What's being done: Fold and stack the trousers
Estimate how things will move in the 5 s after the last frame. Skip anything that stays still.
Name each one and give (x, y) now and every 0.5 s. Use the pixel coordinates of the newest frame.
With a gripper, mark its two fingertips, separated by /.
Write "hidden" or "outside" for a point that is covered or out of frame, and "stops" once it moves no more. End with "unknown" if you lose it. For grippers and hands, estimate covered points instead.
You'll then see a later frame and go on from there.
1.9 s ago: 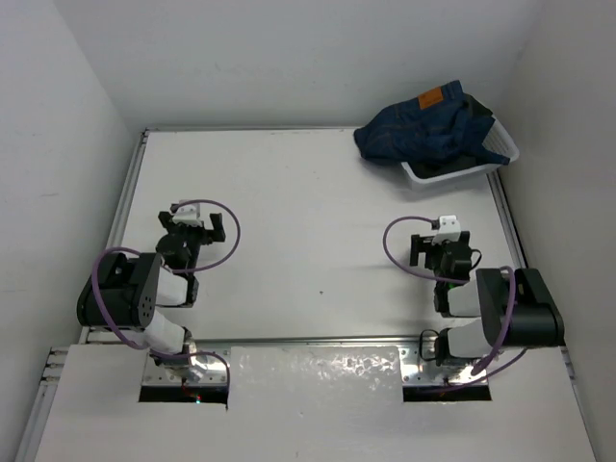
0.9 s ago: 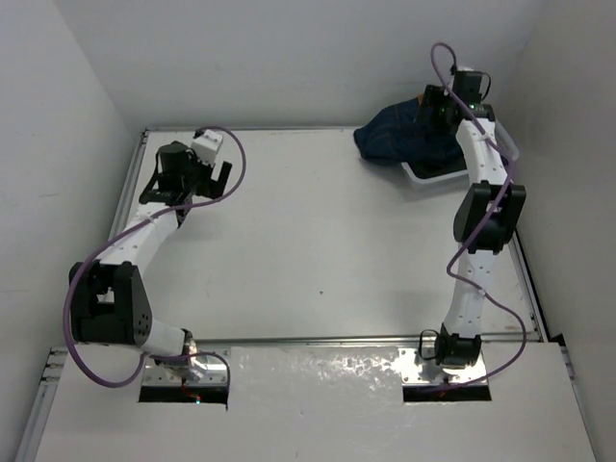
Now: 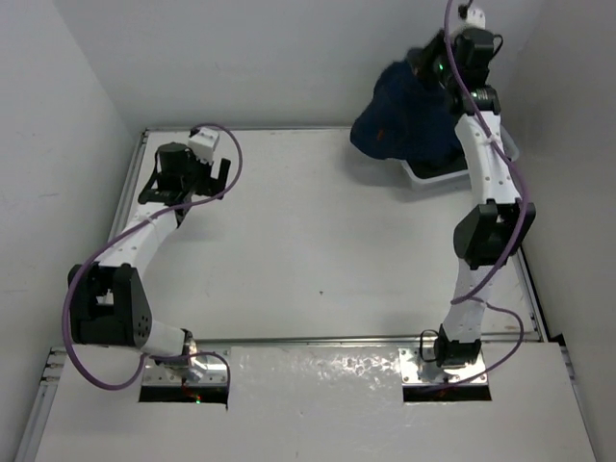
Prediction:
blue jeans: (416, 115) (397, 141) (385, 157) (384, 157) (305, 151) (266, 201) (273, 237) (284, 243) (287, 244) (290, 243) (301, 227)
robot's left gripper: (188, 169)/(220, 179) (126, 136)/(165, 129) (139, 154)/(177, 149) (148, 161)/(184, 159) (125, 165)/(159, 153) (85, 131)/(123, 117) (129, 139)/(160, 141) (191, 208)/(217, 215) (206, 223)/(226, 226) (218, 220)/(239, 228) (235, 236)/(235, 236)
robot's right gripper: (408, 53)/(408, 53) outside (275, 134)/(305, 122) (307, 200)/(317, 191) (247, 124)/(247, 124) (265, 91)/(265, 91) (359, 180)/(377, 180) (238, 204)/(254, 193) (259, 212)/(259, 212) (266, 175)/(266, 175) (347, 171)/(347, 171)

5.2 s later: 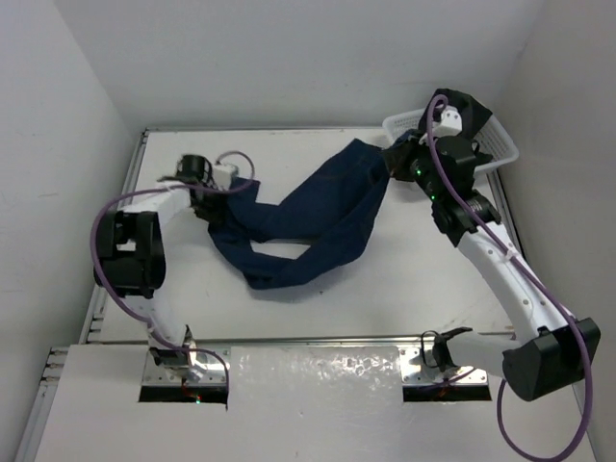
blue jeans: (308, 218) (265, 182) (267, 224) (269, 225) (269, 225) (270, 226) (277, 198) (289, 176) (292, 237) (303, 249) (300, 257)
robot's left gripper: (219, 219)/(219, 219) (134, 116)/(134, 116) (163, 152)/(179, 154) (99, 192)/(119, 189) (130, 207)/(143, 204) (141, 209)/(155, 207) (134, 192)/(134, 192) (73, 158)/(73, 158) (115, 261)/(115, 261) (102, 259)/(103, 259) (114, 166)/(136, 172)
robot's right gripper: (385, 150)/(385, 150) (403, 168)/(403, 168) (392, 196)/(392, 196) (393, 198)/(393, 198) (395, 204)/(395, 204) (397, 205)/(397, 205) (400, 174)/(400, 174) (422, 132)/(422, 132) (419, 265)/(419, 265) (438, 302)/(447, 311) (457, 233)/(468, 238)

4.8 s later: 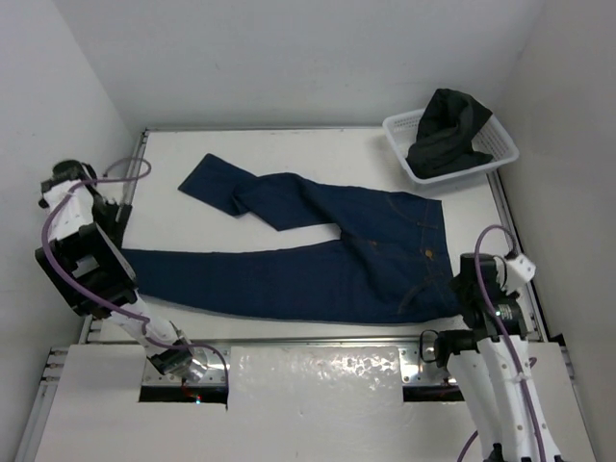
blue jeans: (303, 257) (296, 258) (295, 258) (294, 258) (290, 268) (289, 265) stops
robot's left gripper: (97, 242)/(118, 246) (165, 171)/(186, 174) (179, 180)/(202, 181) (192, 188)/(192, 188) (129, 205)/(129, 205) (123, 182)/(123, 182) (135, 140)/(154, 139) (137, 174)/(147, 194) (133, 165)/(137, 186) (132, 171)/(133, 192) (130, 177)/(130, 198)
robot's right gripper: (463, 281)/(479, 298) (426, 221)/(443, 226) (415, 232)/(435, 239) (423, 229)/(426, 230) (429, 247)/(429, 247) (430, 246)/(430, 246) (427, 247)/(427, 247) (422, 226)/(426, 226) (420, 220)/(424, 221) (420, 218)/(425, 218) (419, 209)/(433, 214)

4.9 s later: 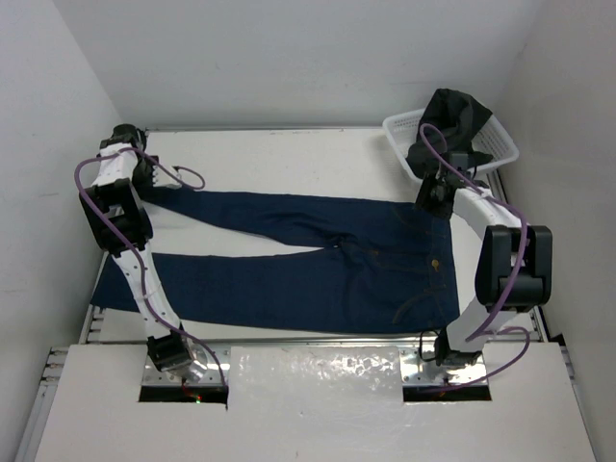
blue jeans: (291, 262) (291, 262) (291, 262) (291, 260) (292, 260) (294, 261) (292, 277) (290, 284) (289, 270) (290, 283) (291, 287)
robot's left gripper: (130, 178)/(131, 200) (128, 169)/(130, 186) (130, 174)/(129, 196) (132, 181)/(133, 183) (122, 159)/(122, 159) (111, 161)/(111, 161) (67, 237)/(67, 237) (80, 258)/(80, 258) (70, 199)/(70, 199) (82, 280)/(83, 281) (38, 266)/(49, 274)
robot's right gripper: (419, 208)/(433, 213) (427, 211)/(443, 222) (431, 211)/(447, 221) (439, 212)/(439, 212) (447, 203)/(447, 203) (458, 210)/(458, 210) (465, 242)/(465, 242) (465, 278)/(465, 278) (475, 224)/(475, 224) (467, 278)/(469, 281) (493, 261)/(509, 278)

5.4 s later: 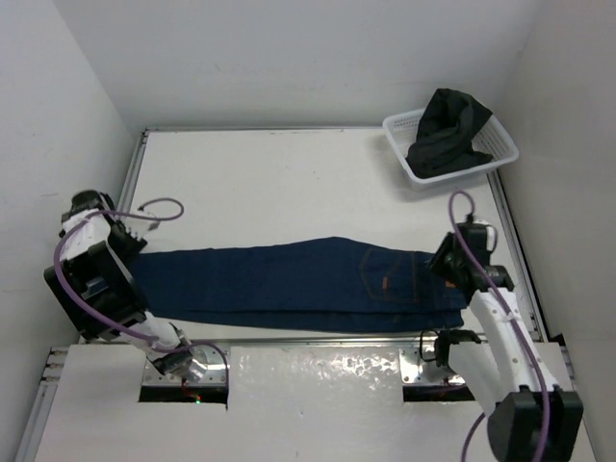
blue jeans: (291, 287) (294, 274) (298, 244) (298, 241) (298, 241) (298, 241) (298, 241) (298, 241) (295, 241) stops
robot's left gripper: (111, 265)/(120, 272) (131, 266)/(140, 273) (148, 218)/(157, 224) (107, 231)/(116, 239) (108, 247)/(116, 255) (110, 251)/(117, 261) (114, 266)/(118, 277) (113, 263)/(114, 270) (107, 258)/(107, 258) stops
robot's right gripper: (431, 263)/(439, 267) (416, 273)/(427, 279) (428, 225)/(441, 231) (459, 230)/(467, 236) (449, 251)/(461, 260) (456, 252)/(463, 257) (461, 252)/(461, 252) (462, 250)/(462, 250) (466, 246)/(466, 246) (453, 240)/(464, 247) (441, 252)/(453, 261)

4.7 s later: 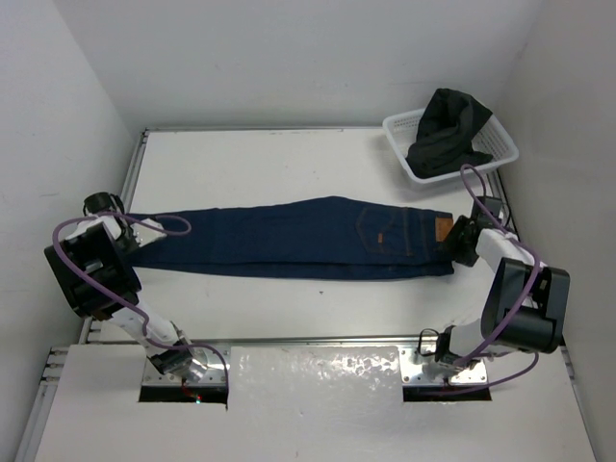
blue jeans: (291, 241) (291, 241) (291, 241) (292, 241) (291, 248) (292, 256) (292, 260) (291, 258) (300, 253) stops
robot's left gripper: (109, 257)/(109, 257) (108, 256)/(108, 256) (107, 257)/(107, 257) (101, 240)/(101, 240) (90, 237)/(90, 237) (99, 255)/(99, 255) (95, 256)/(99, 261) (85, 246)/(90, 251) (84, 225)/(93, 230) (123, 251)/(142, 250) (126, 260)/(129, 260)
robot's right gripper: (444, 251)/(456, 258) (444, 252)/(451, 256) (451, 252)/(451, 252) (462, 231)/(462, 231) (466, 239)/(466, 239) (447, 287)/(447, 287) (436, 292)/(455, 311) (438, 285)/(450, 299) (467, 270)/(468, 270) (468, 251)/(480, 261) (467, 249)/(481, 260)

